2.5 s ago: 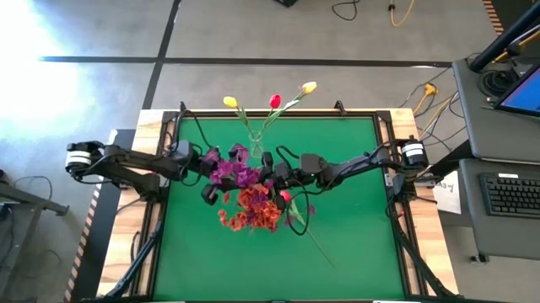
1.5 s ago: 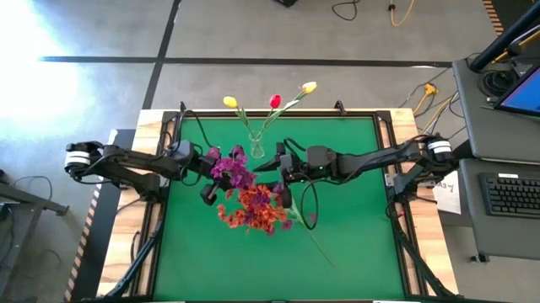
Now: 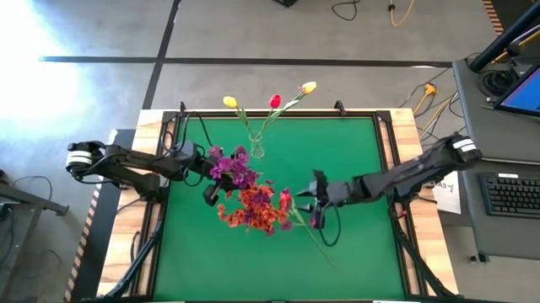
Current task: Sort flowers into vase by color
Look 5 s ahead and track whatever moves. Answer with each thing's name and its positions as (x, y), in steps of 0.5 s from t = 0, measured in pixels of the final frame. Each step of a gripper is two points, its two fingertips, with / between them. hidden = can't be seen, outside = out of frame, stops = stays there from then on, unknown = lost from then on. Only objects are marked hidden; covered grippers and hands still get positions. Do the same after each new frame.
purple flower bunch: (233, 168) (234, 168) (234, 167) (236, 170) (239, 173) (237, 182) (236, 184) (238, 183) (242, 185) (247, 191) (248, 193)
robot's left gripper: (252, 185)/(251, 187) (253, 185)/(251, 187) (253, 185)/(251, 188) (253, 189)/(251, 191) (256, 191)/(255, 193) (252, 201)/(250, 203) (255, 199)/(252, 203) (253, 201)/(253, 202) (254, 205)/(254, 205) (257, 208)/(257, 208) (257, 210)/(257, 210)
robot's right gripper: (295, 205)/(296, 195) (271, 216)/(272, 205) (259, 221)/(260, 205) (257, 216)/(258, 210) stops

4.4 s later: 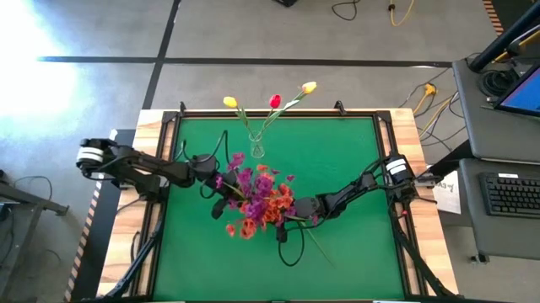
purple flower bunch: (246, 190) (248, 192) (245, 193) (243, 198) (244, 199) (248, 207) (251, 208) (252, 203) stops
robot's left gripper: (257, 208)/(257, 208) (257, 210)/(257, 210) (256, 208)/(254, 211) (252, 205)/(242, 216) (252, 199)/(248, 206) (252, 208)/(252, 209) (254, 211)/(254, 211) (255, 208)/(251, 213) stops

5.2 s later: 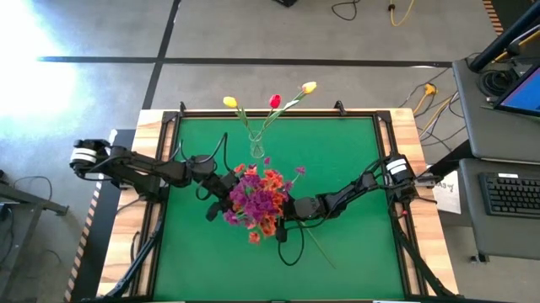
robot's left gripper: (255, 208)/(249, 216) (255, 206)/(250, 214) (252, 205)/(247, 213) (246, 202)/(239, 213) (245, 203)/(238, 214) (245, 202)/(238, 214) (245, 202)/(238, 213) (245, 202)/(239, 213) (246, 200)/(240, 211) (243, 201)/(238, 212) (232, 202)/(229, 211)
robot's right gripper: (258, 217)/(258, 211) (258, 217)/(258, 211) (259, 219)/(259, 210) (258, 220)/(259, 209) (258, 219)/(260, 209) (264, 219)/(265, 208) (266, 220)/(267, 210) (272, 219)/(274, 208) (277, 219)/(280, 209) (301, 215)/(304, 205) (304, 223)/(310, 216)

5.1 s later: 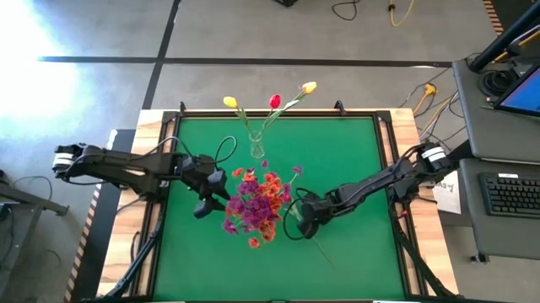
red tulip: (303, 224) (303, 224) (303, 222) (304, 214) (307, 185) (298, 150) (287, 123) (280, 113) (274, 107) (268, 106) (268, 103)
robot's left gripper: (231, 201)/(228, 211) (223, 198)/(220, 207) (219, 189)/(217, 199) (217, 184)/(215, 195) (220, 183)/(217, 195) (221, 180)/(218, 191) (222, 177)/(220, 189) (222, 167)/(222, 179) stops
robot's right gripper: (305, 228)/(312, 221) (298, 230)/(305, 223) (300, 225)/(305, 219) (309, 218)/(309, 218) (312, 190)/(312, 190) (301, 156)/(301, 156) (286, 126)/(286, 126) (275, 116)/(275, 116) (275, 107)/(275, 107) (265, 107)/(265, 107) (267, 103)/(267, 102)

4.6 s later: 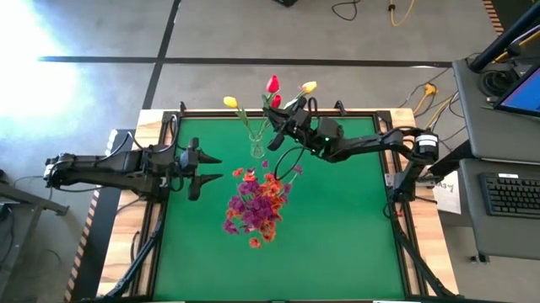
red tulip: (267, 106) (268, 102) (266, 105) (263, 115) (263, 127) stops
robot's left gripper: (222, 163)/(223, 175) (222, 163)/(223, 175) (222, 163)/(223, 175) (222, 163)/(223, 175) (222, 163)/(223, 175) (206, 171)/(202, 184) (198, 174)/(193, 186) (202, 181)/(197, 193) (212, 186)/(208, 197) (214, 184)/(212, 192) (215, 184)/(213, 192)
robot's right gripper: (265, 107)/(265, 106) (267, 103)/(267, 102) (265, 103)/(266, 103) (254, 112)/(260, 105) (250, 116)/(259, 104) (272, 134)/(278, 116) (312, 194)/(314, 174) (330, 204)/(330, 186) (327, 195)/(327, 180) (325, 174)/(327, 160) (324, 170)/(327, 155)

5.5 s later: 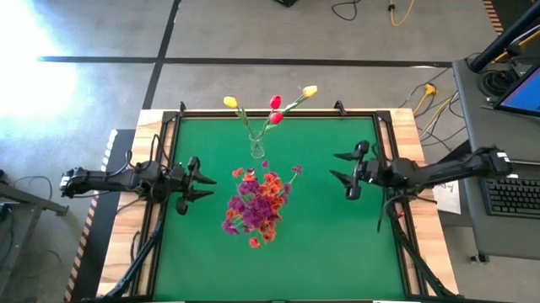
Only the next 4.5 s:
robot's right gripper: (330, 169)/(333, 155) (335, 186)/(335, 172) (343, 196)/(340, 182) (342, 197)/(339, 183) (342, 197)/(339, 183) (344, 192)/(340, 179) (343, 193)/(340, 180) stops

